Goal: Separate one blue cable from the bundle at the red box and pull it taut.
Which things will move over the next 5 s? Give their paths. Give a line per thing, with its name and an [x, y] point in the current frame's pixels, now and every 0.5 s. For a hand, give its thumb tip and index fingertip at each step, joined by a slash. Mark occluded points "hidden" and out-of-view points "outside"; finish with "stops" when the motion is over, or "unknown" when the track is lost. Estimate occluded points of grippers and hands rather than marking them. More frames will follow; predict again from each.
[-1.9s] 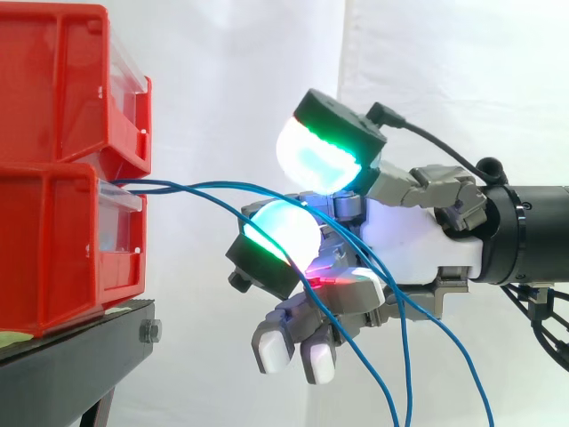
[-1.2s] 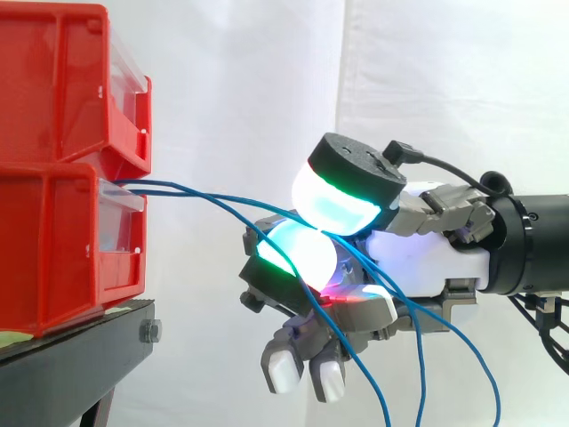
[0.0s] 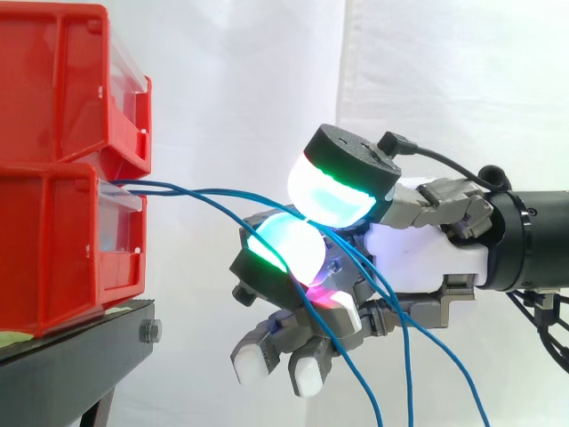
blue cable: [325, 230] [317, 245] [320, 252] [321, 258] [323, 260] [324, 256] [322, 253] [320, 249] [312, 243] stops
blue cable: [337, 242] [325, 252] [329, 258] [324, 261] [324, 264] [323, 264] [317, 264] [316, 261] [275, 266] [259, 270] [256, 270]
blue cable: [279, 257] [276, 261] [278, 261] [279, 261] [282, 260] [281, 261] [277, 264] [277, 264] [262, 265] [254, 270] [252, 271]
five-fingered robot hand: [317, 216]/[301, 226] [321, 233]/[308, 248] [317, 241]/[310, 253] [321, 251]/[312, 258] [329, 254]/[318, 260] [324, 245]/[318, 259] [313, 230]/[315, 255] [342, 255]/[317, 253] [339, 258]/[315, 252] [333, 254]/[314, 251] [333, 251]/[313, 249]

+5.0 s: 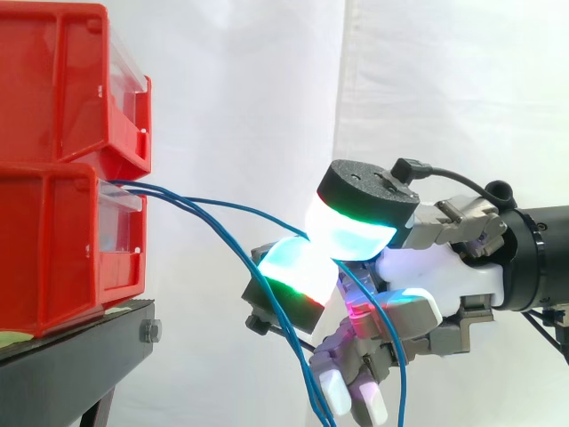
blue cable: [312, 242] [318, 241] [323, 239] [323, 238] [321, 237] [319, 236] [317, 235] [325, 234] [337, 234] stops
five-fingered robot hand: [333, 251]/[313, 249] [323, 238]/[309, 245] [313, 224]/[306, 241] [318, 219]/[305, 238] [328, 228]/[305, 238] [325, 235]/[309, 238] [328, 236]/[314, 243] [326, 231]/[314, 239] [316, 227]/[314, 234] [311, 229]/[315, 236] [307, 219]/[309, 234]

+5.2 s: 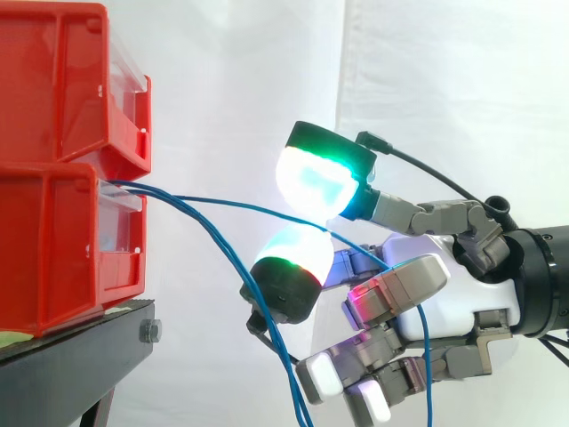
blue cable: [333, 234] [325, 237] [325, 233] [325, 230] [325, 227] [324, 226] [322, 224] [337, 219] [363, 207] [371, 189] [372, 193]
five-fingered robot hand: [304, 211]/[305, 231] [317, 208]/[304, 238] [314, 211]/[303, 233] [310, 215]/[303, 229] [308, 217]/[302, 225] [309, 216]/[302, 224] [310, 215]/[302, 223] [323, 209]/[316, 218] [356, 202]/[349, 209] [360, 181]/[351, 188] [361, 185]/[353, 192]

